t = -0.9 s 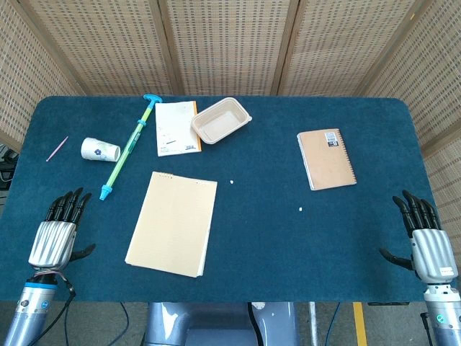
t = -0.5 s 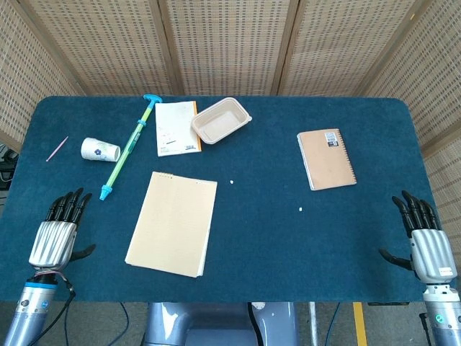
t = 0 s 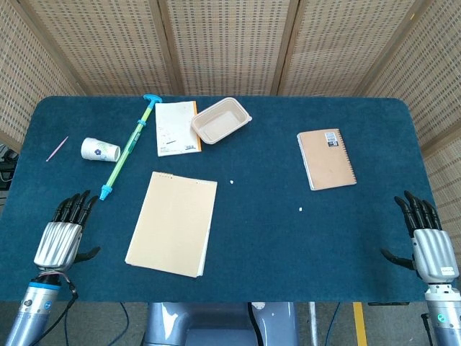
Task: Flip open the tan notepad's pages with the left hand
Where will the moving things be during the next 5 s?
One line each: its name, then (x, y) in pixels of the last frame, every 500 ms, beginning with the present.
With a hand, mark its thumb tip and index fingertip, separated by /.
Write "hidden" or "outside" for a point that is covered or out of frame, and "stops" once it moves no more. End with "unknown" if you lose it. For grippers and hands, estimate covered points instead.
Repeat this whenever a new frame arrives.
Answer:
tan notepad: (174, 223) (174, 223) (174, 223) (174, 223) (174, 221) (176, 215) (177, 209) (178, 200) (179, 214) (175, 237) (163, 264)
left robot hand: (100, 247)/(98, 196) (123, 260)/(133, 214) (140, 271)/(156, 228) (153, 274)/(173, 235) (157, 267)/(177, 233) (161, 260)/(179, 232) (161, 247)/(178, 216) (161, 227)/(173, 205) (155, 227)/(165, 209) (144, 244)/(153, 227) (128, 268)/(138, 251)
right robot hand: (381, 250)/(395, 197) (382, 249)/(398, 196) (384, 248)/(402, 195) (386, 247)/(405, 194) stops

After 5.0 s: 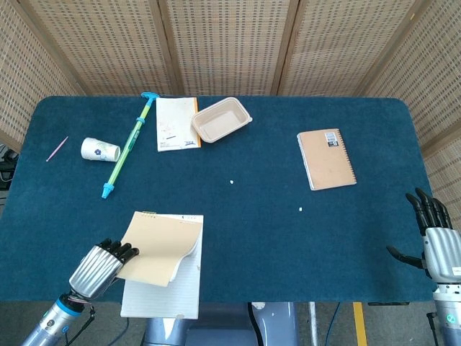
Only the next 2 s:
tan notepad: (163, 264) (159, 258) (156, 235) (156, 220) (167, 214)
left robot hand: (128, 268)/(138, 251) (128, 242)/(136, 224) (128, 187)/(132, 170) (128, 156)/(129, 140) (128, 150)/(127, 127)

